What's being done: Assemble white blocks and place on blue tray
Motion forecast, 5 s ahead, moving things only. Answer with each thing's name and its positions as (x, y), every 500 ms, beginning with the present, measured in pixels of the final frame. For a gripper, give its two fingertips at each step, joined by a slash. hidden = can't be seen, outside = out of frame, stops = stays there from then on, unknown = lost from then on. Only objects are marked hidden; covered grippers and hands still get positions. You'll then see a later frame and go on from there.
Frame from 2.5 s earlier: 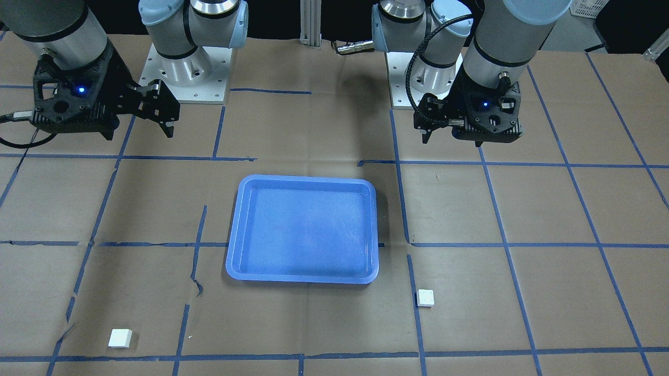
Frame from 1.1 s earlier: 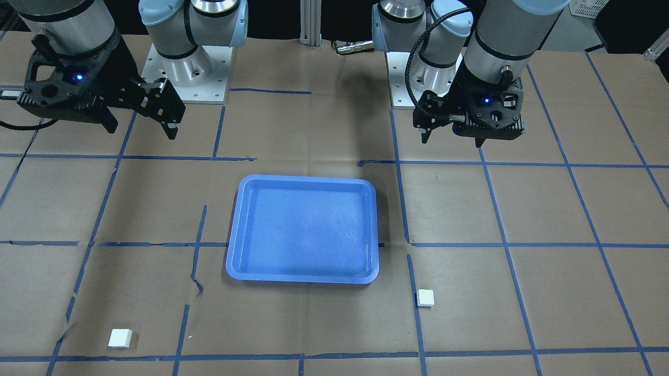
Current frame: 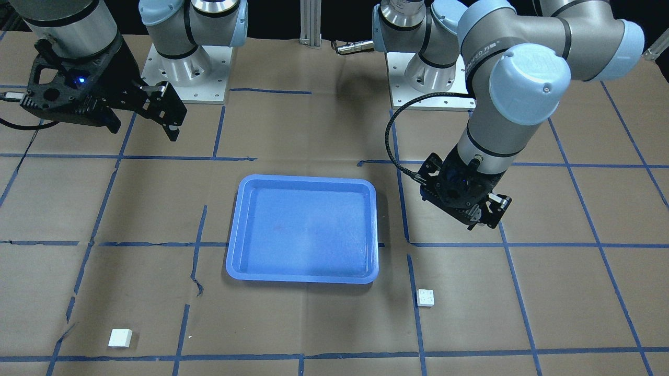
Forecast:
white block: (425, 298) (425, 298) (425, 298) (425, 298) (425, 297) (419, 294) (413, 290) (369, 264) (336, 240) (326, 228) (321, 222)
robot's left gripper: (469, 220)/(427, 195) (458, 269)/(431, 231) (453, 295)/(438, 254) (444, 310)/(437, 271) (433, 316)/(428, 279) (434, 310)/(431, 293) (430, 305)/(428, 290) (375, 273)/(374, 259) (338, 245)/(338, 232) (329, 230)/(329, 218) (328, 229)/(328, 216)
robot's right gripper: (175, 138)/(122, 131) (175, 139)/(122, 132) (171, 138)/(117, 132) (163, 148)/(103, 161) (150, 159)/(95, 188) (117, 176)/(74, 218) (78, 219)/(43, 271) (66, 262)/(42, 319) (77, 289)/(61, 344) (99, 307)/(85, 360) (113, 315)/(100, 364)

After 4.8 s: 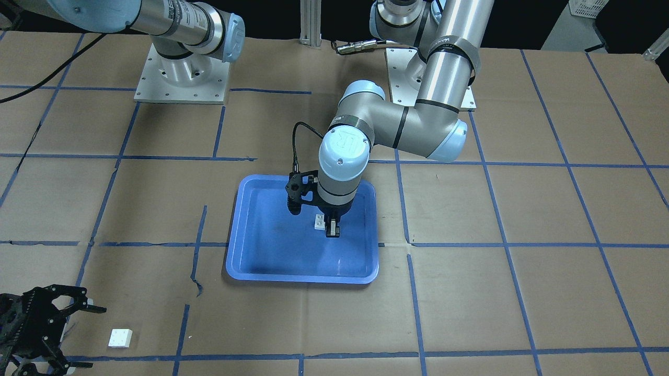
white block: (120, 338) (120, 338) (120, 338) (119, 336) (113, 337) (122, 328) (163, 300) (203, 273) (236, 253) (265, 239) (293, 226)
robot's left gripper: (329, 229)/(329, 216) (328, 233)/(328, 212) (331, 238)/(330, 204) (345, 217)/(343, 180) (382, 176)/(373, 138) (421, 164)/(393, 130) (438, 149)/(391, 130) (439, 124)/(390, 115) stops
robot's right gripper: (106, 313)/(93, 364) (121, 314)/(109, 362) (125, 312)/(114, 357) (127, 324)/(122, 346) (117, 329)/(112, 347) (103, 329)/(96, 349) (156, 298)/(153, 317) (222, 256)/(221, 273) (278, 241)/(277, 256) (299, 228)/(297, 241) (304, 215)/(303, 227)

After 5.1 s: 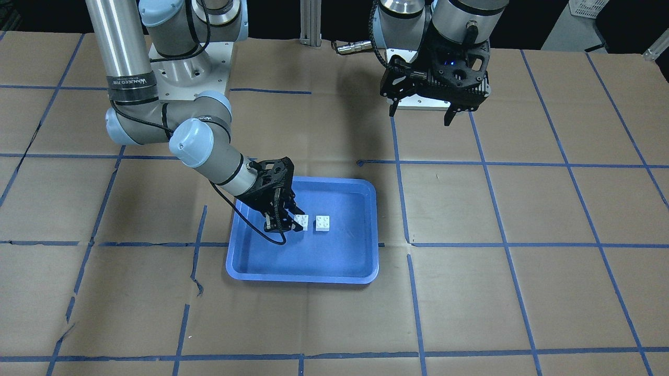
robot's left gripper: (443, 123)/(394, 114) (444, 122)/(395, 114) (445, 123)/(395, 114) (448, 122)/(398, 114) (455, 121)/(404, 113) stops
robot's right gripper: (305, 214)/(304, 226) (308, 216)/(306, 228) (309, 219)/(307, 231) (315, 216)/(313, 228) (315, 215)/(314, 227) (315, 213)/(313, 228) (314, 204)/(309, 235) (316, 213)/(308, 246) (307, 219)/(295, 253) (280, 226)/(262, 263) (231, 222)/(197, 257)

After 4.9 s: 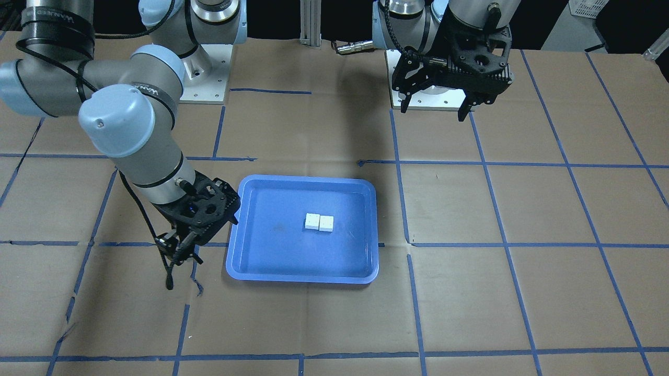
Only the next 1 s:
robot's right gripper: (237, 223)/(205, 259) (195, 204)/(144, 225) (177, 167)/(122, 171)

